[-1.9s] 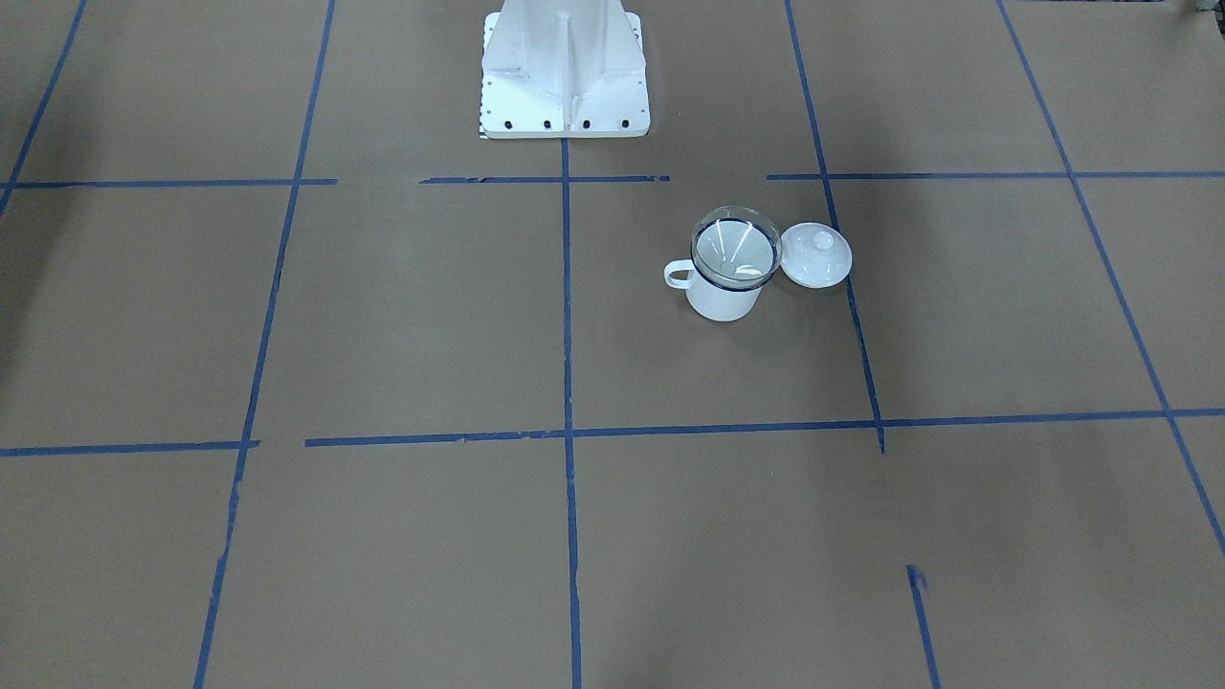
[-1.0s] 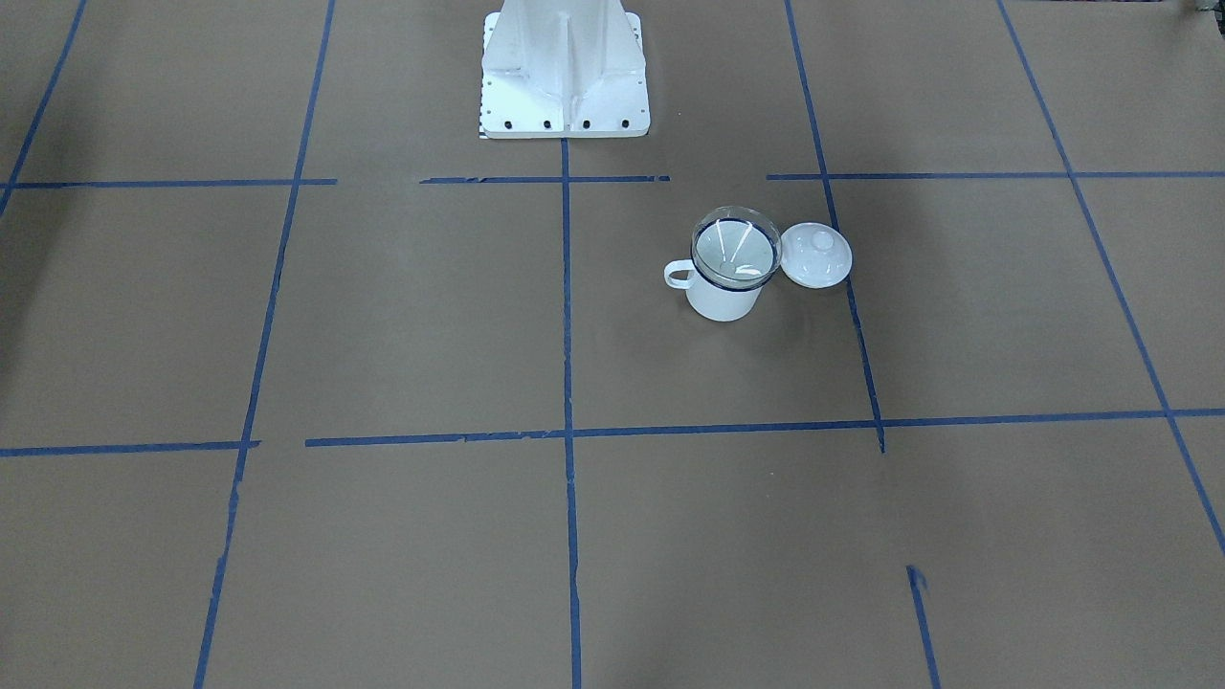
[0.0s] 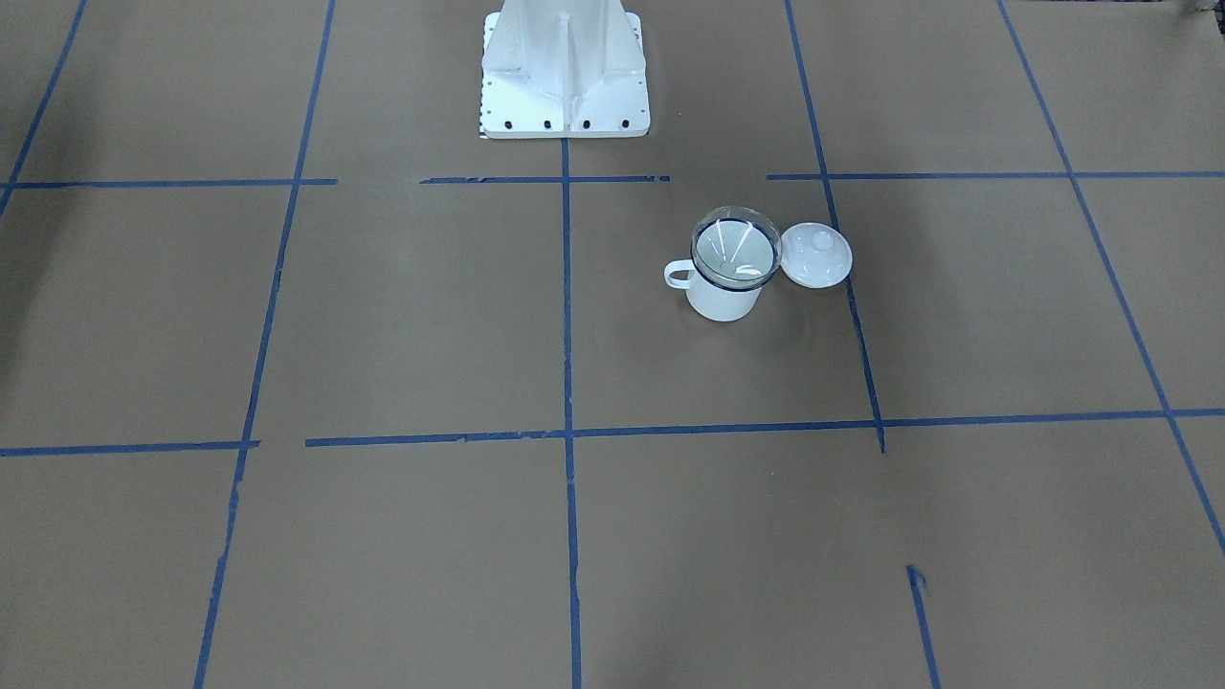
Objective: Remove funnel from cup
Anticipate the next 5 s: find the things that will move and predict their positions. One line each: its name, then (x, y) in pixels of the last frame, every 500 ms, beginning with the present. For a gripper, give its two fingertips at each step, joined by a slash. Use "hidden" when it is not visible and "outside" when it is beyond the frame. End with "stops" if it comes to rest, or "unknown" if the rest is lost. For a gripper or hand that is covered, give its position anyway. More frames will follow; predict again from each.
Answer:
clear plastic funnel: (735, 249) (735, 249) (735, 249) (735, 249) (735, 249) (742, 235) (751, 252) (766, 345) (782, 437) (791, 496) (791, 510)
robot's left gripper: (1197, 324)/(1113, 291) (930, 287)/(860, 273) (758, 233)/(689, 235) (729, 240)/(665, 245) (717, 258)/(668, 262) (695, 256)/(692, 256) (709, 219)/(706, 219) (715, 284)/(712, 285) (760, 428)/(759, 429) (794, 522)/(793, 523) (801, 535)/(798, 540)

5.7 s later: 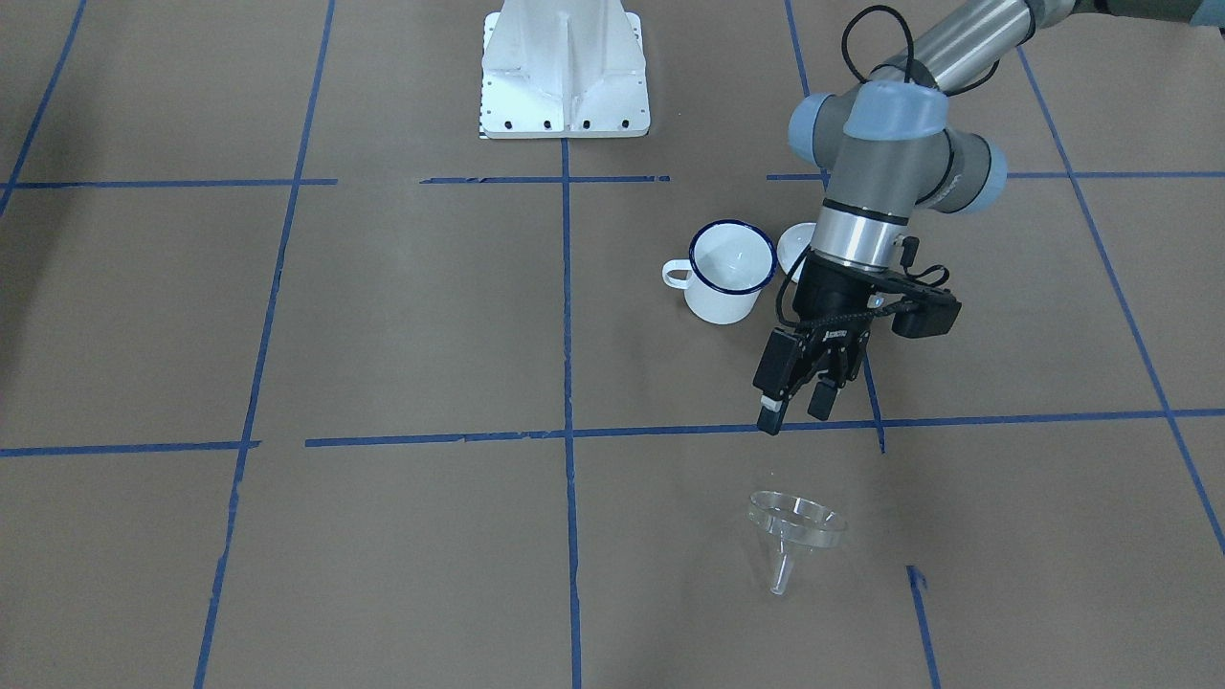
white round lid: (815, 255) (815, 255) (815, 255) (815, 255) (815, 255) (815, 255) (815, 255) (813, 251) (810, 246) (804, 238) (793, 233)
robot's left gripper: (816, 423)/(769, 436) (897, 294)/(825, 283) (936, 257)/(862, 239) (892, 256)/(826, 245) (862, 252)/(800, 241) (850, 253)/(794, 242) (847, 254)/(796, 244) (833, 254)/(809, 249) (836, 244)/(813, 239) (872, 220)/(845, 216) (803, 231)/(775, 229)

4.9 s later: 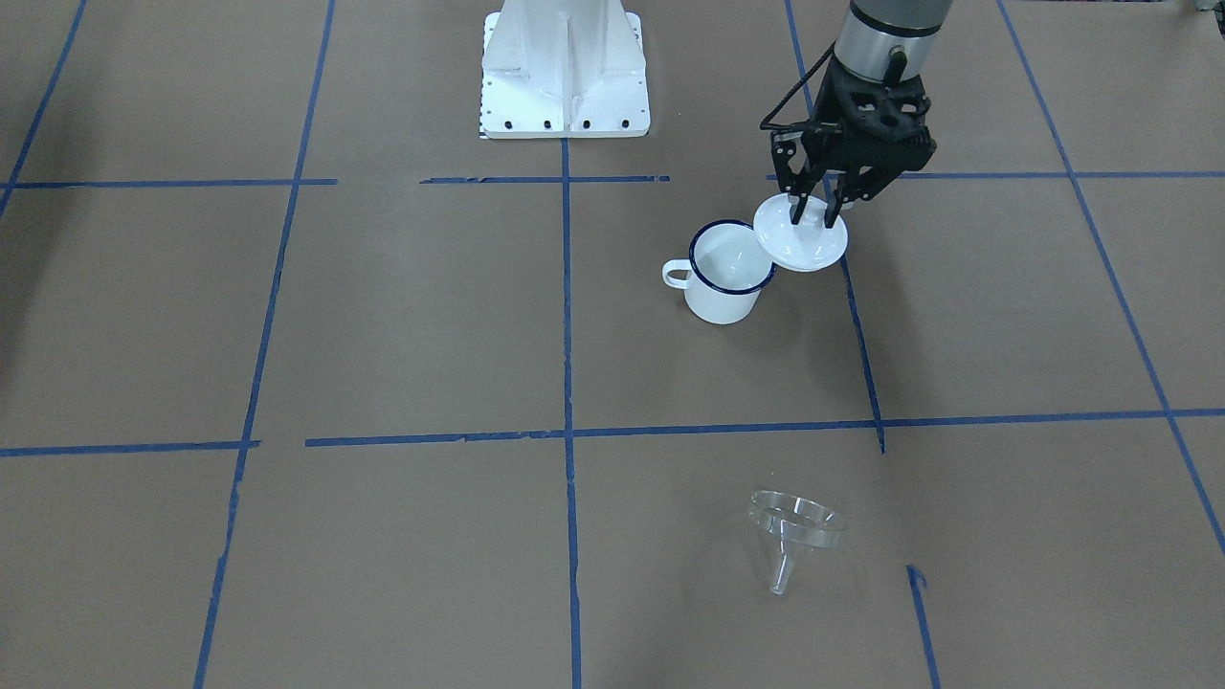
white round lid: (800, 232) (777, 238) (753, 245) (733, 250) stops
robot's left gripper: (825, 225)/(797, 222) (767, 238)/(740, 236) (756, 247)/(731, 244) (754, 246)/(729, 243) (753, 244)/(727, 242) (753, 244)/(728, 242) (766, 243)/(719, 239) (842, 265)/(768, 247) (1078, 279)/(996, 252) outside/(1197, 249) outside

